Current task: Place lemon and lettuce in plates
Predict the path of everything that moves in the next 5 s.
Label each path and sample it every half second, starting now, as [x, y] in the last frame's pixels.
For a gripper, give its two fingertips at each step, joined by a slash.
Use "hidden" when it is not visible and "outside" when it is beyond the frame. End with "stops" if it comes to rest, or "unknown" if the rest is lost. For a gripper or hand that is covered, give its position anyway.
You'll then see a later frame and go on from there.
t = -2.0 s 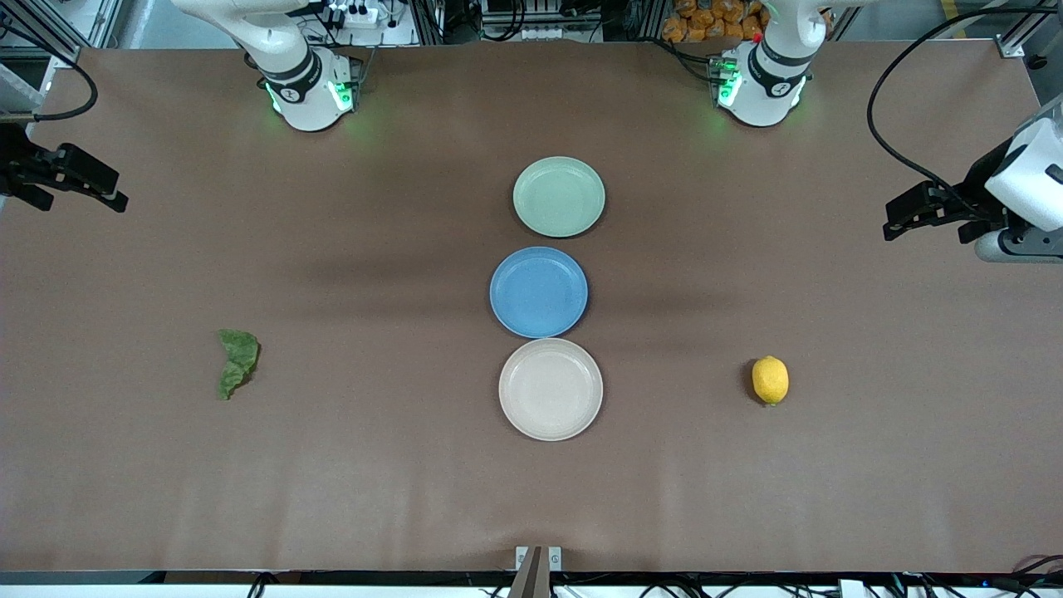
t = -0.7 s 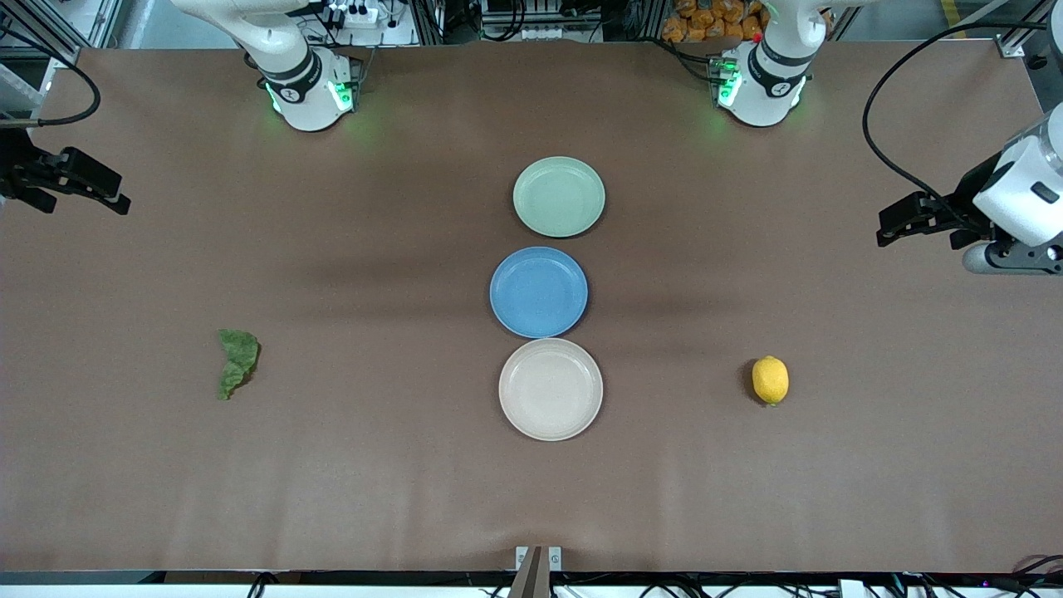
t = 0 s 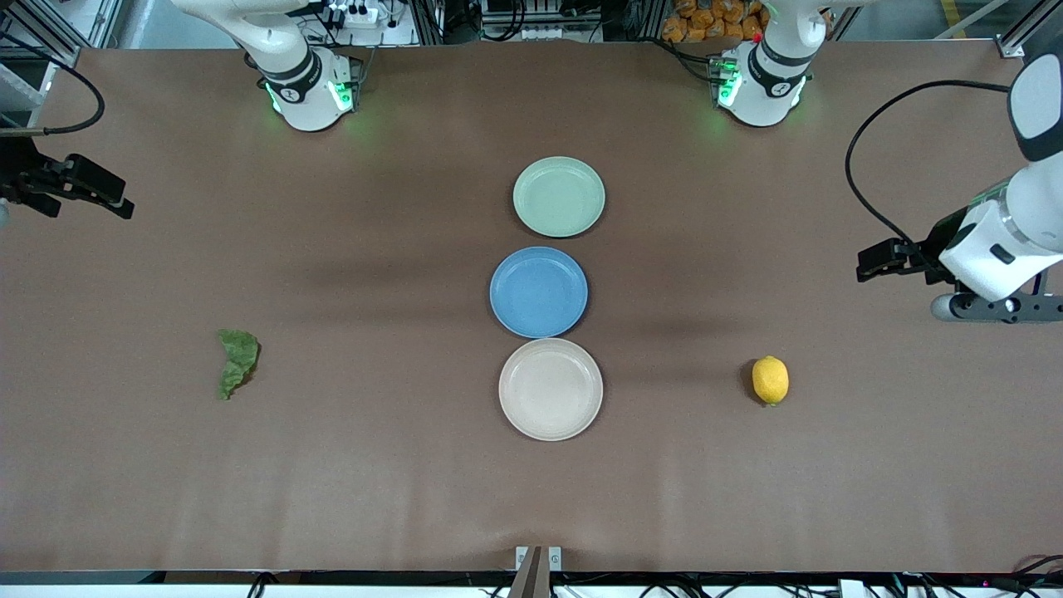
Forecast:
green lettuce leaf: [237, 360] [237, 360] [237, 360] [237, 360] [237, 360] [237, 360] [237, 360] [236, 359] [236, 357] [238, 348] [245, 324]
robot's left gripper: [860, 277]/[922, 279] [839, 312]/[897, 314] [818, 338]/[872, 337] [796, 357]/[848, 356] [769, 376]/[818, 374] [756, 384]/[802, 383] [744, 384]/[788, 383] [741, 386]/[784, 386] stops
robot's right gripper: [63, 211]/[129, 212] [76, 223]/[140, 225] [121, 279]/[178, 282] [167, 327]/[218, 330] [181, 356]/[227, 358] [190, 362]/[235, 363] [207, 363]/[249, 364] [219, 361]/[260, 362] [230, 363]/[248, 363] [245, 360]/[246, 360] [253, 333]/[255, 333]

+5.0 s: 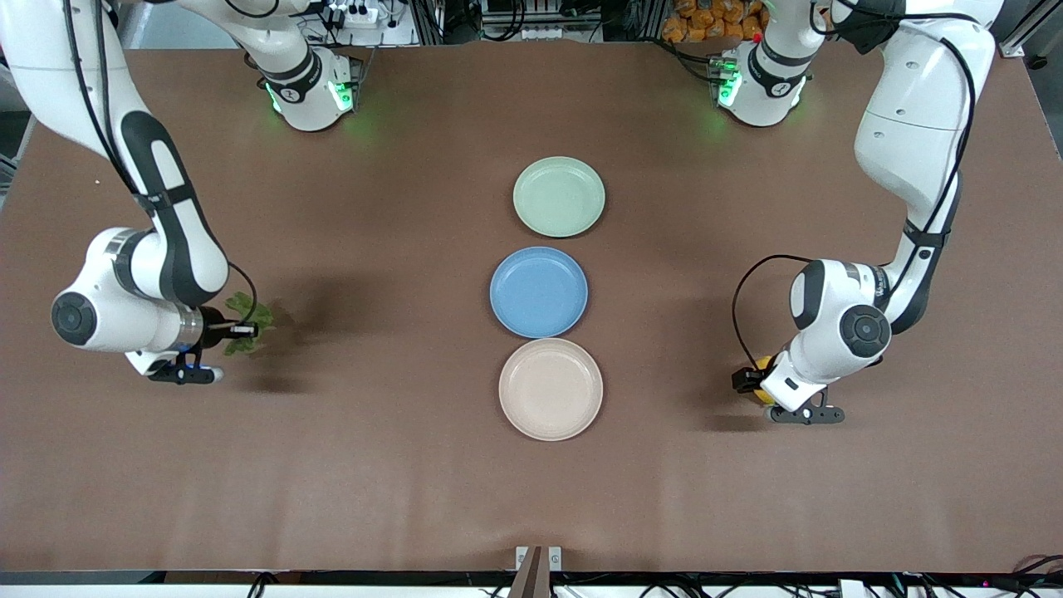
green lettuce leaf: [246, 322] [255, 302] [293, 290] [353, 275] [429, 249] [510, 215] [549, 197] stops
yellow lemon: [769, 380] [769, 380] [777, 378] [785, 377] [781, 380] [707, 373] [652, 375] [603, 377] [576, 384] [555, 379] [556, 383]
robot's left gripper: [739, 389]/[780, 389] [746, 390]/[773, 390] [751, 387]/[777, 387] [766, 387]/[794, 388] [755, 394]/[785, 396] [684, 386]/[714, 387] [634, 386]/[663, 386] [588, 390]/[617, 391] [560, 400]/[587, 400] [535, 392]/[561, 393] [539, 395]/[564, 396]
robot's right gripper: [253, 330]/[255, 330] [258, 305]/[259, 305] [301, 301]/[302, 301] [357, 292]/[358, 292] [437, 259]/[439, 259] [511, 223]/[512, 224] [544, 194]/[545, 194] [548, 190]/[556, 195] [531, 190]/[563, 211] [480, 238]/[515, 262] [406, 291]/[445, 312]

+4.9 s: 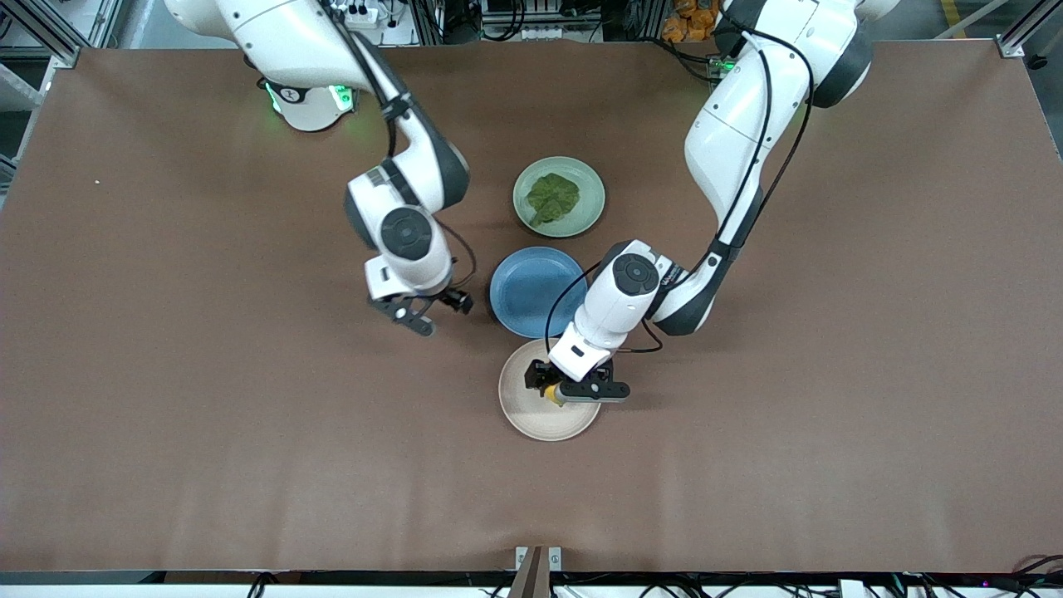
robot's left gripper: [538, 395]/[564, 395] [537, 397]/[580, 398] [544, 406]/[588, 405] [585, 404]/[634, 402] [661, 411]/[710, 411] [731, 412]/[780, 413] [776, 410]/[825, 411] [789, 376]/[840, 377] [801, 314]/[854, 315] [840, 253]/[900, 255] [890, 220]/[960, 221]
robot's right gripper: [417, 285]/[455, 307] [336, 324]/[377, 342] [259, 337]/[300, 350] [244, 313]/[286, 323] [235, 275]/[281, 282] [181, 275]/[232, 276] [125, 246]/[184, 247] [74, 212]/[143, 211] [52, 199]/[125, 196] stops

